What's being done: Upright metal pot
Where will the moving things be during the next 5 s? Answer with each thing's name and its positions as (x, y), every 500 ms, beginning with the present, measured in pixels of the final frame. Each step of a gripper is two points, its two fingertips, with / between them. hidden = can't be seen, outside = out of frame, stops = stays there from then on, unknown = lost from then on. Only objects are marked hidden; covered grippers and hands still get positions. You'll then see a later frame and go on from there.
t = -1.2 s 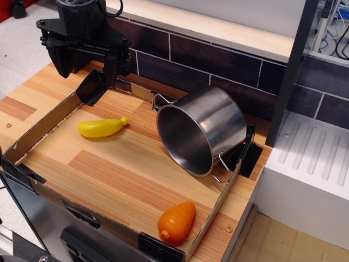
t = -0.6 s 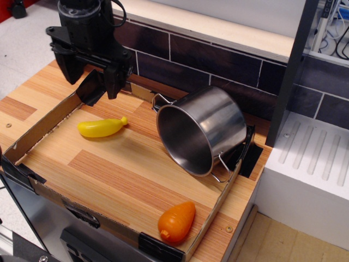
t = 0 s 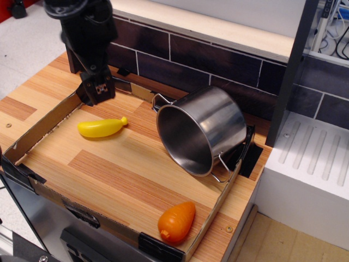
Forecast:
stainless steel pot: (201, 131) (201, 131) (201, 131) (201, 131) (203, 130) (199, 128) (186, 123) (172, 117) (163, 116) (161, 124) (160, 131)
black robot gripper: (91, 86)/(103, 102) (132, 90)/(139, 111) (174, 98)/(174, 123) (175, 105)/(171, 133) (176, 109)/(174, 127) (170, 109)/(173, 119) (155, 105)/(161, 114) (138, 100)/(147, 108) (129, 101)/(139, 108) (131, 109)/(140, 118) (132, 116)/(141, 127)

